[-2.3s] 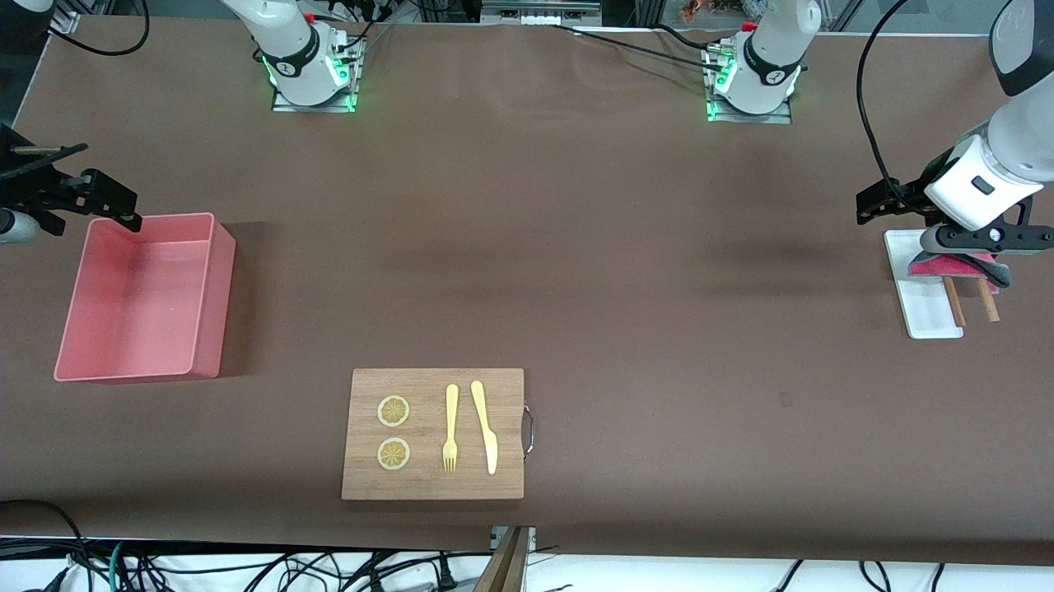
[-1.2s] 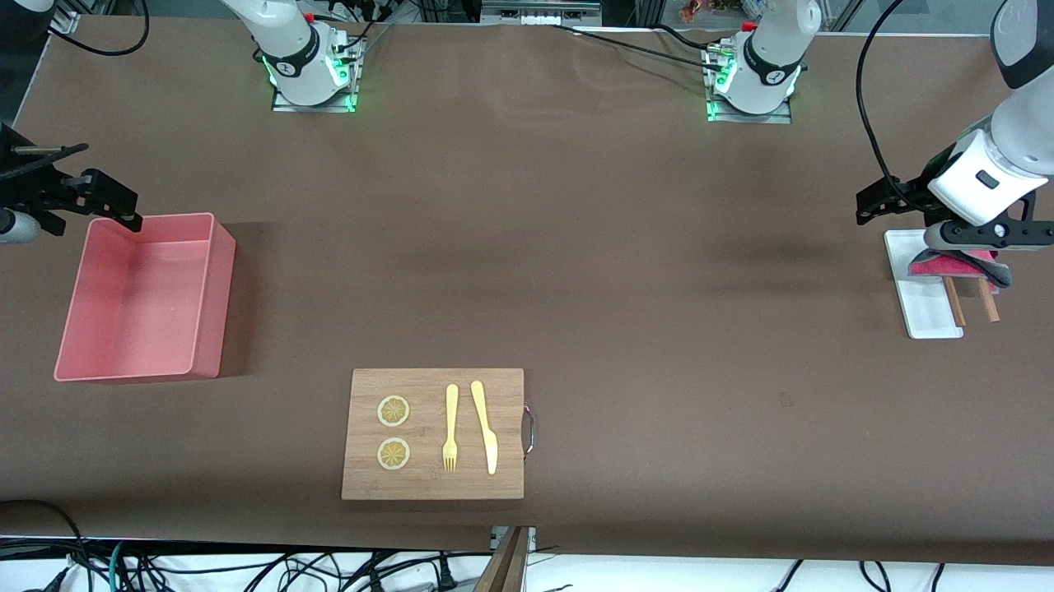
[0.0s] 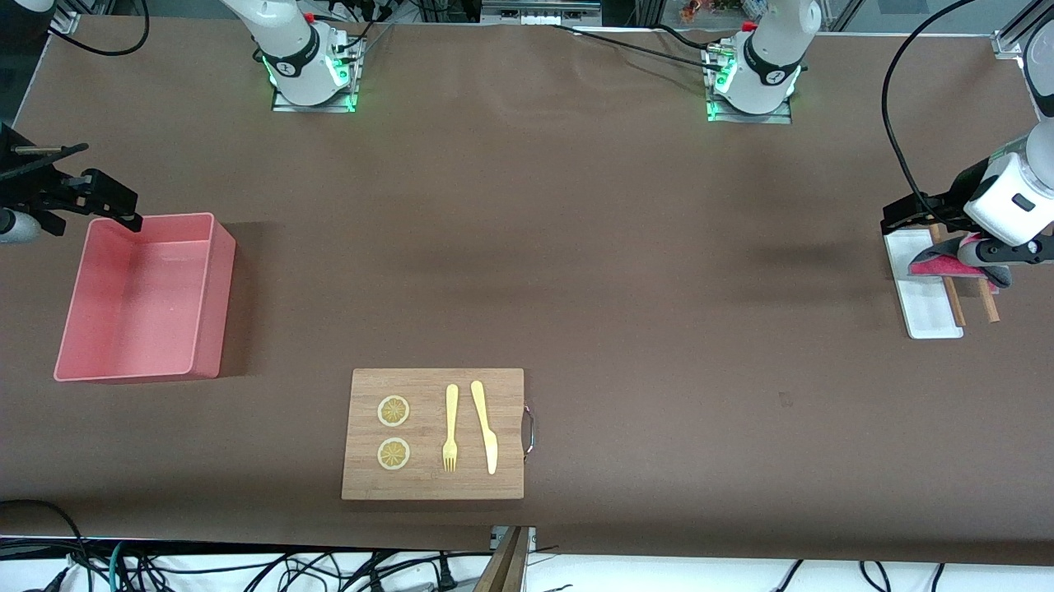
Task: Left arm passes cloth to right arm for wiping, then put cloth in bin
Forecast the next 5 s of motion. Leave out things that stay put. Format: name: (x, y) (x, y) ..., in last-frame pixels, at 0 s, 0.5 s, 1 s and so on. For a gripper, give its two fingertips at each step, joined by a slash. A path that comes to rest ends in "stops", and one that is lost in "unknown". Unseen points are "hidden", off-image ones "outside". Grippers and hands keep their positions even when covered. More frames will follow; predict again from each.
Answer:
robot's left gripper: (884, 228)/(945, 225) (915, 236)/(976, 234) (963, 255)/(1014, 260) (955, 259)/(1003, 264) (952, 252)/(986, 255) (962, 245)/(967, 246) (953, 243)/(976, 244) (936, 228)/(971, 227) (924, 229)/(971, 238) (936, 216)/(982, 236) (941, 217)/(979, 249)

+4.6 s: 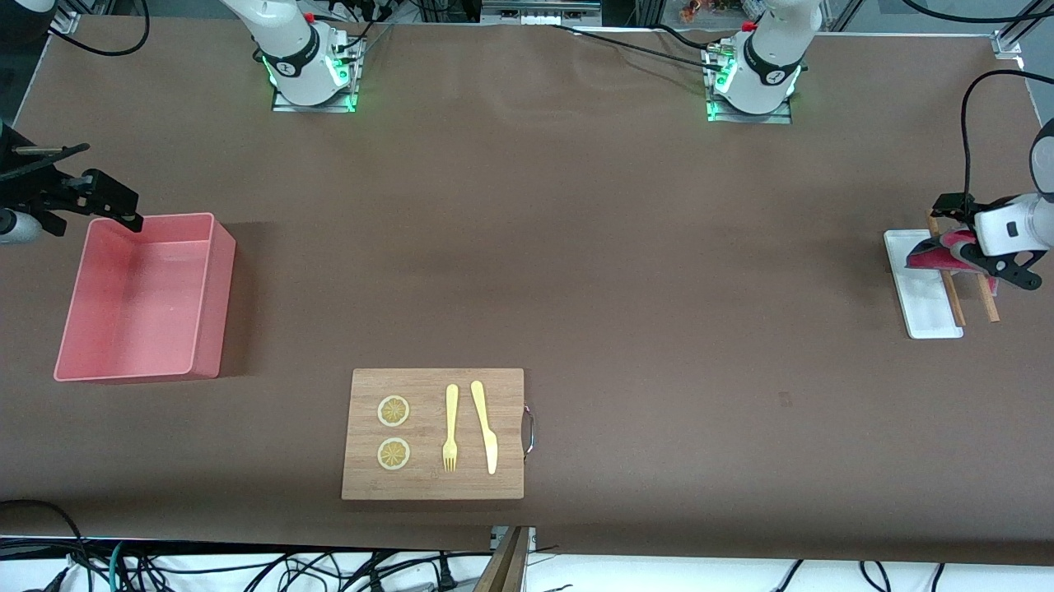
gray and pink cloth: (952, 255) (951, 256) (951, 256) (950, 258) (950, 262) (894, 267) (773, 272) (651, 277) (542, 266) (492, 281) (465, 285)
robot's left gripper: (938, 213)/(984, 235) (942, 217)/(977, 250) (947, 211)/(979, 246) (944, 221)/(960, 240) (965, 241)/(965, 241) (983, 267)/(983, 268) (847, 264)/(848, 265) (669, 245)/(670, 246) (541, 226)/(542, 226) (478, 235)/(478, 235) (452, 245)/(452, 244)
robot's right gripper: (66, 229)/(136, 226) (66, 229)/(136, 226) (66, 229)/(136, 226) (66, 229)/(136, 226) (66, 229)/(136, 226) (65, 229)/(136, 226) (81, 242)/(148, 238) (137, 276)/(195, 275) (254, 303)/(294, 323) (327, 319)/(361, 344) (371, 325)/(399, 355)

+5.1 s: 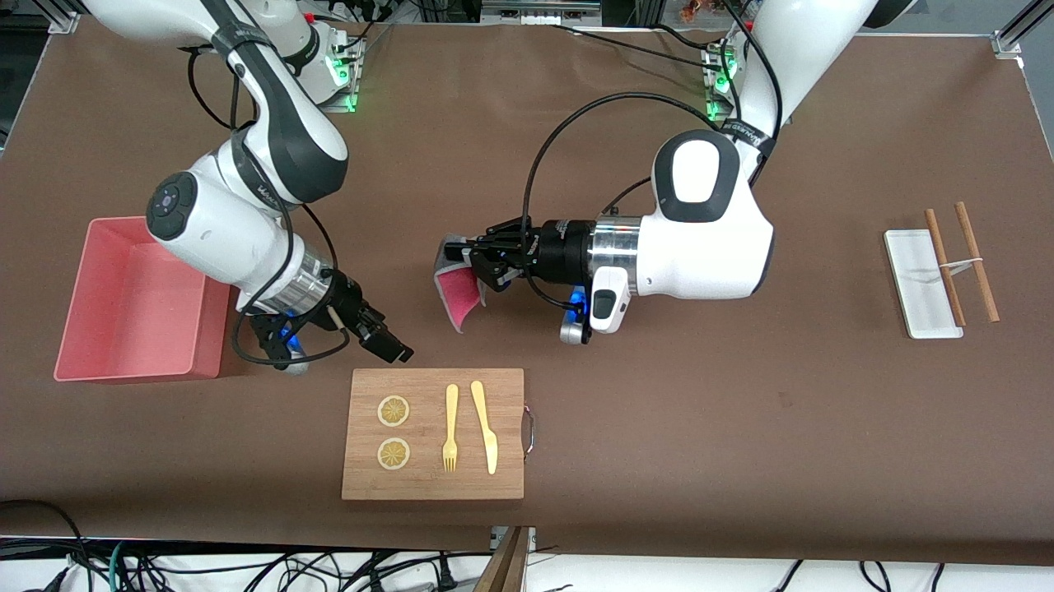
gray and pink cloth: (458, 285) (461, 294) (460, 294) (461, 292) (463, 291) (473, 289) (485, 290) (479, 278) (480, 275) (422, 277) (342, 288)
robot's left gripper: (446, 247)/(446, 247) (442, 248)/(442, 247) (442, 248)/(443, 248) (442, 249)/(443, 248) (444, 251)/(445, 250) (462, 272)/(481, 253) (561, 297)/(592, 264) (639, 285)/(677, 261) (780, 263)/(824, 257) (849, 214)/(911, 216) (845, 199)/(908, 199)
robot's right gripper: (379, 323)/(406, 355) (416, 291)/(438, 328) (441, 273)/(455, 313) (462, 284)/(465, 297) (463, 291)/(463, 292) (464, 291)/(464, 292) (457, 281)/(458, 282) (479, 264)/(479, 265) (471, 253)/(472, 254) (375, 273)/(375, 274) (294, 280)/(295, 280)

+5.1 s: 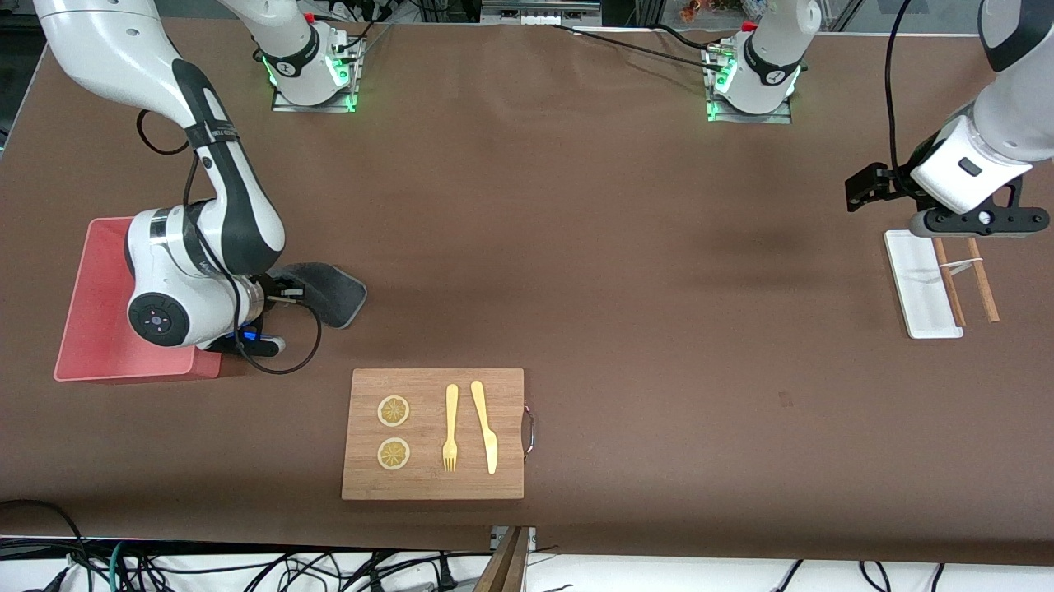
gray and pink cloth: (321, 291) (348, 291) (419, 289) (472, 291) (466, 285) (409, 292) (334, 293) (258, 280) (183, 264) (158, 272) (169, 286)
robot's left gripper: (851, 205)/(915, 205) (893, 232)/(960, 230) (898, 235)/(965, 232) (900, 237)/(968, 231) (907, 231)/(974, 222) (911, 217)/(977, 207) (903, 220)/(966, 212) (902, 228)/(964, 220) (895, 236)/(957, 228) (890, 245)/(952, 238) (897, 246)/(959, 238)
robot's right gripper: (287, 282)/(288, 282) (347, 290)/(348, 290) (425, 292)/(426, 293) (479, 291)/(479, 292) (462, 290)/(463, 290) (370, 291)/(371, 292) (304, 287)/(305, 287) (203, 252)/(204, 252) (99, 237)/(100, 237) (122, 266)/(123, 266) (130, 285)/(149, 284)

